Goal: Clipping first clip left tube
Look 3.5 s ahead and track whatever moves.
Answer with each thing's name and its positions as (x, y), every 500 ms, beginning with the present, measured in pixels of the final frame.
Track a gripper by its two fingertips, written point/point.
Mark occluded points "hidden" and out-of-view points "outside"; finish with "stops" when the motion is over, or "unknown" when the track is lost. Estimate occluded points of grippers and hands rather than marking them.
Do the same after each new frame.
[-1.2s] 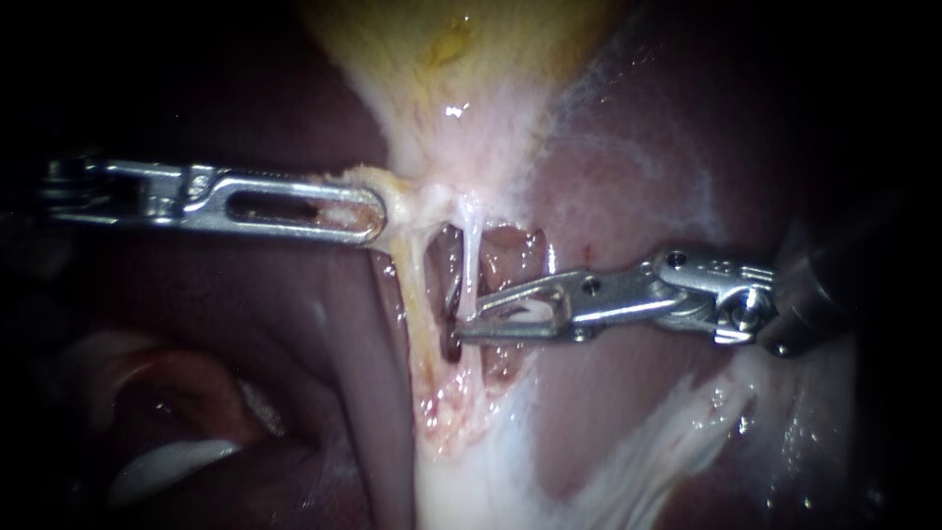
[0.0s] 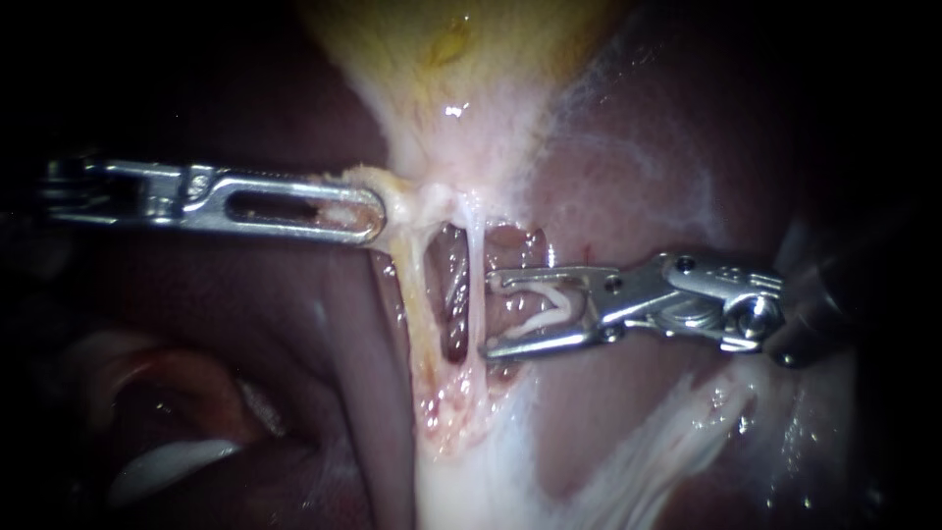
white surgical clip: (534, 311) (531, 318) (503, 327) (476, 340) (451, 365) (437, 368) (425, 363) (418, 361)
right gripper: (489, 278)/(484, 353) (484, 286)/(480, 365) (456, 296)/(452, 373) (433, 308)/(424, 388) (403, 337)/(397, 415) (389, 347)/(384, 405) (379, 353)/(375, 386) (374, 356)/(369, 374)

